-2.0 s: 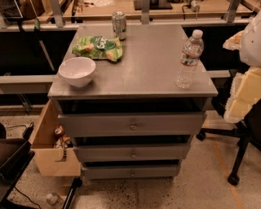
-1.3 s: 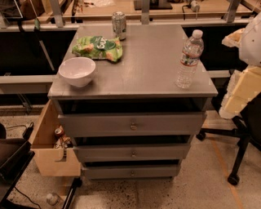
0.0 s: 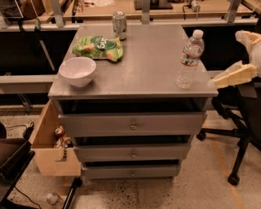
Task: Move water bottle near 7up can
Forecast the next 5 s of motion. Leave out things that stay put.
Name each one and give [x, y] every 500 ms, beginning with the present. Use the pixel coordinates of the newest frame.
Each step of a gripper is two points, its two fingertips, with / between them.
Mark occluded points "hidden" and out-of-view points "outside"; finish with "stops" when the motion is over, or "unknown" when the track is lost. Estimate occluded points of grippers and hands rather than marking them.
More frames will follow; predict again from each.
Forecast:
clear plastic water bottle: [190, 61] [190, 61] [190, 61] [190, 61] [190, 61] [190, 60] [189, 58] [188, 58] [186, 57] [179, 46] [160, 39]
robot gripper: [209, 84]/[237, 35] [207, 79]/[230, 42] [206, 78]/[226, 46] [200, 80]/[217, 46] [193, 82]/[208, 47] [186, 73]/[197, 53] [182, 67]/[191, 56] [182, 66]/[189, 56] [180, 65]/[187, 56] [173, 53]/[180, 45] [156, 44]/[162, 37]

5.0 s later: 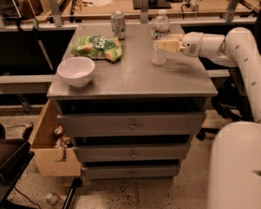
clear plastic water bottle: [160, 39] [156, 37] [152, 36] [162, 21] [158, 14] [155, 8] [152, 1] [148, 2] [141, 6] [139, 14] [138, 22]
robot gripper: [156, 44]/[162, 37] [152, 43]/[158, 36] [148, 42]/[153, 36] [157, 29]/[163, 23] [154, 23]/[159, 17] [149, 13]/[156, 8] [145, 3]/[153, 0] [141, 5]/[150, 1] [135, 10]/[145, 5] [133, 19]/[144, 14] [132, 29]/[143, 24]

